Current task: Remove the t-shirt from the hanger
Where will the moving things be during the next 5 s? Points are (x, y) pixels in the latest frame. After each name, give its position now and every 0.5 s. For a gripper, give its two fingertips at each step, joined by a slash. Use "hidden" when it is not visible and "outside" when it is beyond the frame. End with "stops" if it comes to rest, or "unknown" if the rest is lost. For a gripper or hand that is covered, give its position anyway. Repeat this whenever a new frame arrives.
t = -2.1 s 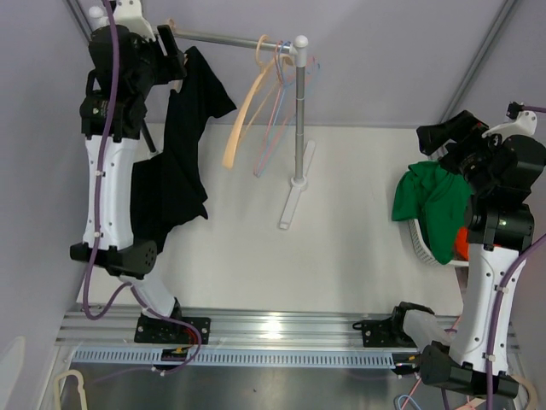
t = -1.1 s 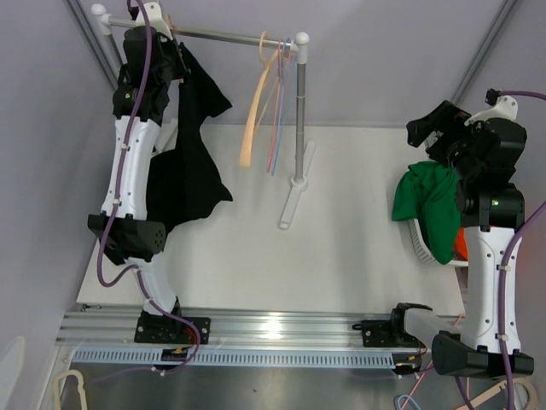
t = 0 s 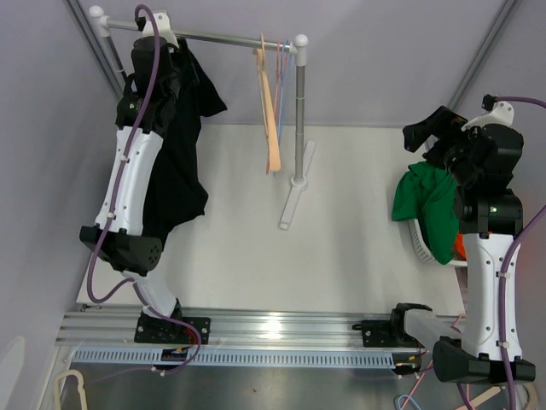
black t-shirt: (167, 154) (167, 154) (167, 154) (168, 154) (170, 152) (171, 153) (166, 169) (162, 189) (167, 199) (170, 209) (188, 229)
beige plastic hanger: hidden hidden hidden hidden (164, 87) (160, 84) (154, 99) (151, 118) (165, 128) (178, 133) (149, 233)
robot's left gripper: (173, 70)/(190, 67) (154, 69)/(179, 65) (153, 60)/(177, 55) (172, 50)/(172, 50) (177, 47)/(177, 47) (174, 39)/(174, 39) (166, 67)/(166, 67) (166, 78)/(166, 78) (173, 90)/(173, 90) (192, 87)/(192, 87) (147, 177)/(147, 177)
robot's right gripper: (406, 128)/(437, 142) (404, 129)/(434, 142) (402, 124)/(431, 137) (400, 118)/(430, 130) (401, 117)/(430, 129) (394, 118)/(423, 129) (282, 180)/(306, 159) (193, 235)/(209, 202) (164, 238)/(164, 237) (184, 288)/(185, 287) (245, 225)/(245, 225)

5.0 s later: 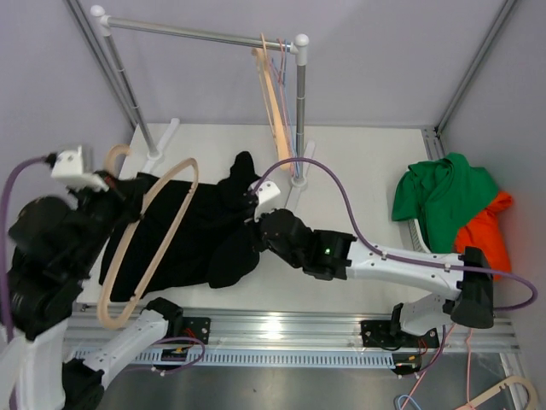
black t-shirt: (188, 229) (283, 223) (385, 198) (464, 165) (437, 197) stops
beige plastic hanger: (148, 234) (154, 251) (169, 247) (176, 234) (180, 192) (193, 154) (188, 147) (186, 141) (207, 114) (232, 99) (240, 104)
robot's left gripper: (147, 177)/(147, 177) (167, 204)/(167, 204) (177, 199)/(177, 199) (188, 186)/(188, 186) (185, 143)/(185, 143) (196, 104)/(196, 104) (188, 95)/(188, 95) (188, 91)/(188, 91) (214, 62)/(214, 62) (242, 55)/(242, 55) (246, 66)/(253, 68)
robot's right gripper: (245, 225)/(245, 225) (367, 175)/(367, 175) (480, 24)/(480, 24) outside (468, 206)/(468, 206) (449, 236)/(449, 236) (466, 197)/(469, 203) (475, 181)/(489, 204) (488, 156)/(507, 185) (479, 154)/(498, 181) (474, 153)/(494, 179)

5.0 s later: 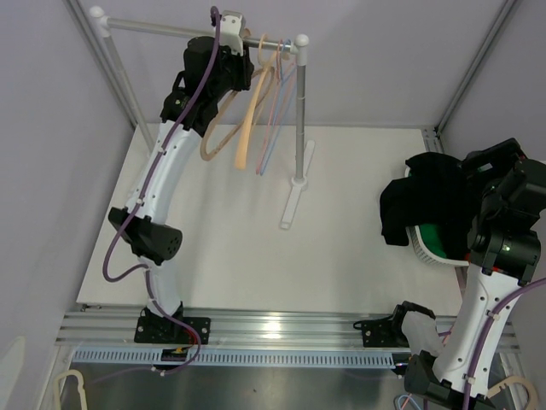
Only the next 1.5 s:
beige plastic hanger: (240, 104) (247, 92) (249, 97) (249, 99)
robot's left gripper: (246, 66)/(253, 68) (205, 89)/(239, 93) (175, 171)/(204, 179) (186, 212)/(212, 220)
robot's right gripper: (474, 153)/(494, 179) (450, 140)/(477, 163) (414, 157)/(439, 170) (389, 195)/(414, 202)

